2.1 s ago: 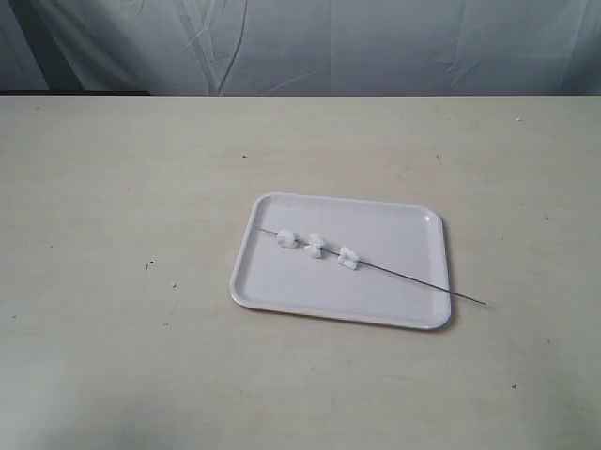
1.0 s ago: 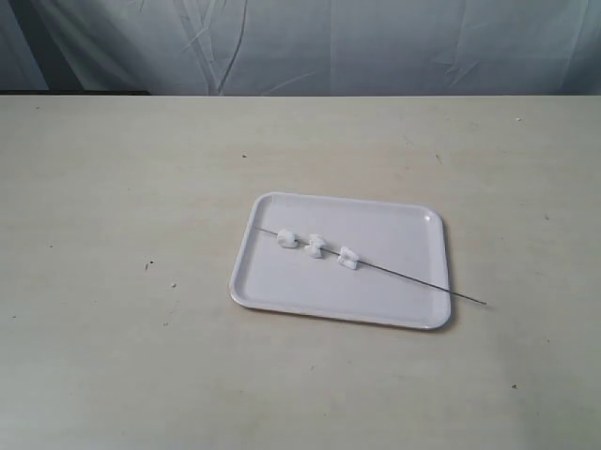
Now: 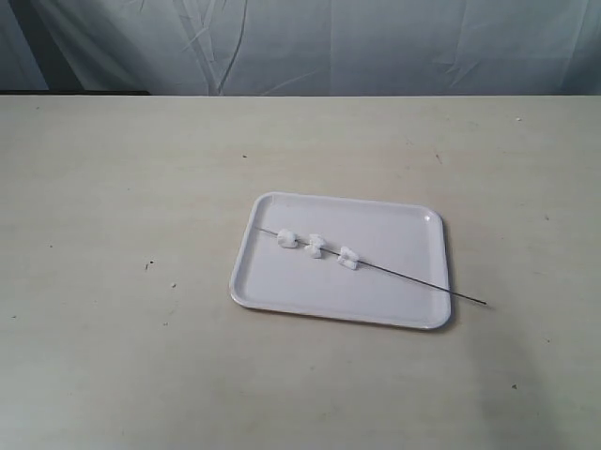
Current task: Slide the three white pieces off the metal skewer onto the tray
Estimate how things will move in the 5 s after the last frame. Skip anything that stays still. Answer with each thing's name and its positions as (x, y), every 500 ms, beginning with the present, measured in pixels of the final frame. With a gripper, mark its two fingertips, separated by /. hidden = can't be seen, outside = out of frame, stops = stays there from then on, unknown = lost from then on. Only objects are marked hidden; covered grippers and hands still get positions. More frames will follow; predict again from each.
thin metal skewer: (372, 266) (372, 266) (372, 266) (372, 266) (372, 266) (372, 265) (371, 255) (351, 218) (317, 207) (299, 194) (289, 190)
soft white piece: (287, 239) (287, 239) (287, 239) (287, 239) (287, 239) (288, 238) (292, 221) (290, 158) (263, 134) (251, 111) (243, 103)
soft white piece: (316, 246) (316, 246) (316, 246) (316, 246) (316, 246) (316, 244) (317, 230) (310, 175) (283, 156) (269, 137) (260, 130)
soft white piece: (348, 258) (348, 258) (348, 258) (348, 258) (348, 258) (349, 257) (348, 244) (331, 199) (301, 185) (285, 169) (276, 163)
robot's left gripper: outside (54, 112)/(59, 113) (132, 216)/(136, 218) (132, 210)/(146, 218) (132, 205)/(148, 214) (134, 203)/(150, 212) (134, 202)/(150, 210) (151, 155)/(158, 136) (212, 158)/(215, 141) (217, 130)/(219, 112) (222, 124)/(225, 108)
robot's right gripper: outside (599, 78)/(599, 78) (455, 224)/(464, 216) (468, 264)/(482, 244) (432, 282)/(440, 261) (427, 302)/(434, 281) (423, 289)/(424, 288) (383, 249)/(384, 248) (330, 268)/(331, 267) (318, 229)/(320, 229) (301, 239)/(302, 239)

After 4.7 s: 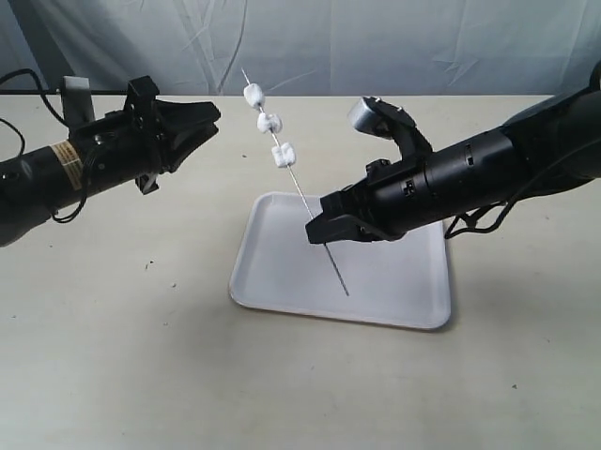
thin metal skewer: (296, 182) (285, 195) (280, 203) (280, 205) (280, 205) (280, 205) (310, 198) (337, 192) (322, 195) (306, 199) (302, 193)
soft white piece: (254, 96) (235, 108) (227, 116) (226, 120) (226, 120) (223, 117) (234, 140) (252, 171) (275, 209) (298, 247) (298, 247)
soft white piece: (269, 123) (253, 135) (245, 143) (244, 146) (245, 146) (244, 147) (279, 143) (311, 140) (292, 143) (273, 146) (271, 139)
soft white piece: (284, 156) (272, 168) (265, 175) (264, 178) (265, 178) (263, 177) (295, 172) (324, 168) (307, 170) (290, 172) (286, 165)
robot's left gripper: (218, 122)/(221, 106) (223, 125)/(226, 109) (222, 125)/(227, 101) (223, 121)/(226, 104) (225, 115)/(225, 113) (218, 109)/(219, 108) (186, 81)/(187, 80) (267, 172)/(270, 169) (271, 176)/(282, 148) (260, 151)/(269, 126) (263, 146)/(271, 123)
robot's right gripper: (309, 232)/(310, 232) (299, 247)/(300, 247) (299, 253)/(300, 253) (299, 256)/(300, 256) (299, 256)/(300, 256) (298, 256)/(299, 256) (307, 275)/(308, 275) (347, 234)/(349, 233) (334, 225)/(335, 225) (323, 242)/(324, 242) (316, 235)/(317, 235)

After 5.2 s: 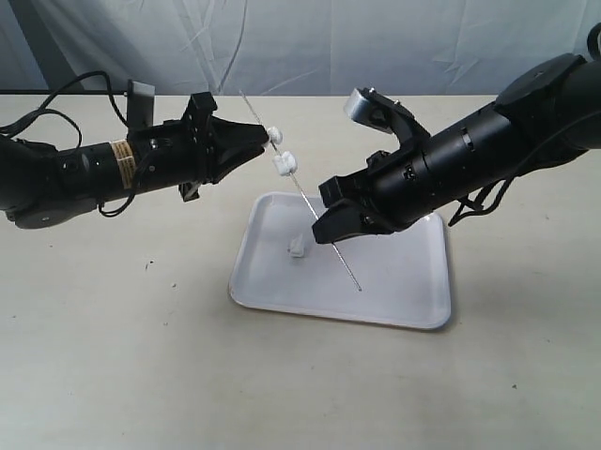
thin metal skewer: (300, 190) (300, 188) (300, 188) (299, 190) (294, 196) (295, 184) (298, 173) (298, 180) (291, 182) (288, 177) (288, 173)
soft white piece: (270, 137) (270, 134) (270, 133) (268, 132) (258, 131) (263, 120) (273, 110) (275, 117) (269, 120) (268, 111) (269, 106)
soft white piece: (285, 163) (285, 161) (285, 161) (284, 162) (277, 166) (281, 157) (289, 148) (288, 155) (281, 156) (279, 150) (280, 147)
robot's left gripper: (266, 144)/(271, 131) (271, 134)/(272, 133) (270, 132)/(270, 131) (265, 129)/(266, 128) (250, 115)/(251, 114) (248, 100)/(248, 100) (254, 130)/(260, 117) (259, 123)/(265, 107) (258, 127)/(265, 111) (261, 120)/(264, 112) (266, 107)/(266, 107)
robot's right gripper: (315, 234)/(316, 234) (313, 233)/(315, 234) (313, 233)/(314, 234) (311, 234)/(312, 234) (308, 232)/(309, 232) (290, 249)/(291, 249) (309, 225)/(311, 225) (307, 237)/(308, 237) (303, 236)/(304, 236) (293, 228)/(295, 228) (295, 230)/(296, 230)

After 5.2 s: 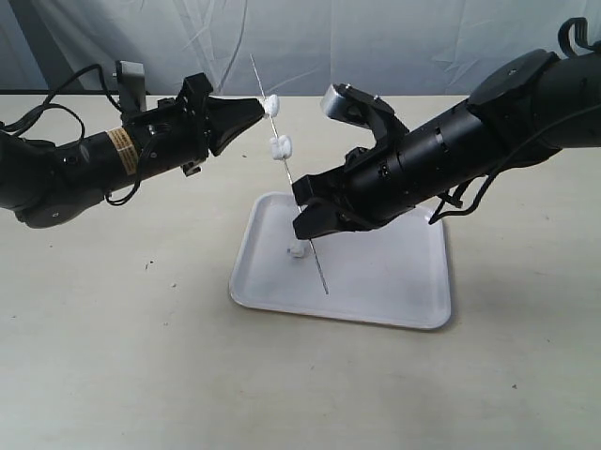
thin metal skewer: (288, 173) (284, 183) (291, 177) (307, 164) (298, 173) (284, 189) (275, 193) (264, 197) (273, 222) (323, 227) (328, 190)
soft white piece: (269, 106) (263, 115) (268, 111) (281, 96) (275, 110) (260, 119) (250, 121) (237, 110) (225, 112) (245, 159) (286, 260)
soft white piece: (281, 147) (276, 156) (283, 150) (296, 132) (289, 144) (273, 154) (263, 156) (254, 164) (264, 192) (312, 200) (321, 164)
robot's left gripper: (266, 107)/(266, 107) (250, 87)/(250, 87) (249, 108)/(252, 91) (244, 126)/(249, 105) (246, 122)/(251, 102) (248, 126)/(253, 107) (250, 118)/(251, 115) (236, 95)/(237, 93) (187, 70)/(187, 68) (251, 145)/(252, 143) (287, 203)/(312, 184)
robot's right gripper: (295, 231)/(296, 231) (290, 242)/(292, 242) (304, 222)/(305, 222) (313, 213)/(314, 214) (303, 218)/(304, 219) (282, 234)/(283, 235) (280, 237)/(280, 237) (263, 234)/(264, 235) (253, 314)/(254, 314) (341, 269)/(342, 269) (339, 247)/(340, 247)

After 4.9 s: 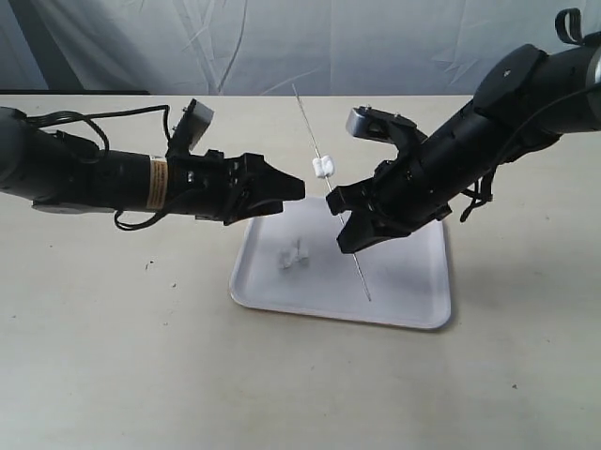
thin metal skewer: (331, 192) (319, 182) (308, 172) (303, 165) (302, 159) (302, 159) (302, 154) (298, 151) (298, 163) (299, 179) (300, 187)
soft white piece: (286, 259) (286, 265) (285, 271) stops
soft white piece: (323, 166) (312, 155) (300, 144) (296, 137) (297, 131) (297, 132) (296, 123) (294, 116) (290, 112) (285, 109) (280, 109)
robot's left gripper: (286, 207)/(309, 190) (294, 164)/(313, 138) (292, 144)/(307, 117) (292, 139)/(303, 118) (299, 141)/(307, 125) (299, 135)/(302, 129) (296, 123)/(297, 121) (293, 111)/(294, 109) (284, 103)/(284, 101) (281, 101)/(282, 100) (275, 105)/(276, 103)
robot's right gripper: (341, 246)/(343, 246) (316, 227)/(317, 227) (309, 222)/(310, 222) (312, 221)/(313, 221) (304, 215)/(306, 215) (301, 218)/(303, 218) (298, 212)/(299, 213) (288, 210)/(289, 211) (299, 238)/(300, 238) (298, 248)/(299, 248) (307, 258)/(308, 258)

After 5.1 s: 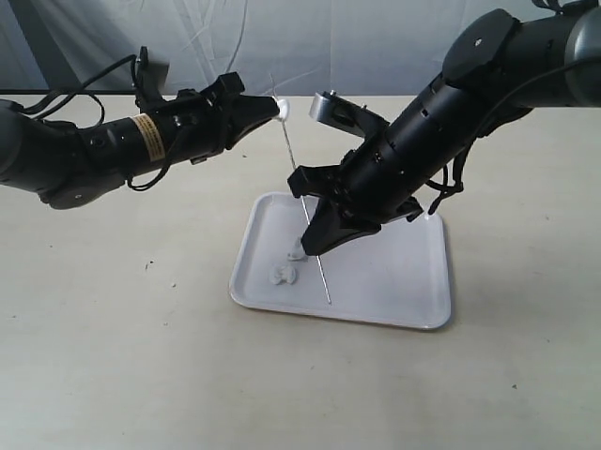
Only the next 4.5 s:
thin metal skewer: (300, 188) (293, 185) (287, 184) (279, 186) (259, 177) (243, 170) (256, 180) (260, 174) (264, 169) (254, 174)
soft white piece: (283, 274) (283, 274) (283, 274) (283, 274) (282, 273) (281, 278) (283, 288) (283, 288) (282, 288) (264, 292)
soft white piece: (279, 110) (272, 103) (264, 100) (255, 99) (234, 89) (218, 83) (234, 91) (241, 86) (248, 80) (247, 78)
robot's left gripper: (274, 102)/(275, 101) (265, 94)/(265, 93) (254, 90)/(255, 89) (244, 87)/(245, 86) (233, 88)/(233, 87) (204, 68)/(204, 67) (233, 69)/(233, 68) (239, 69)/(239, 67) stops
robot's right gripper: (307, 257)/(308, 257) (300, 260)/(301, 260) (303, 266)/(305, 266) (294, 288)/(295, 288) (301, 311)/(302, 311) (349, 389)/(349, 389) (282, 250)/(306, 242) (267, 211)/(291, 207) (258, 208)/(280, 206) (243, 205)/(244, 205)

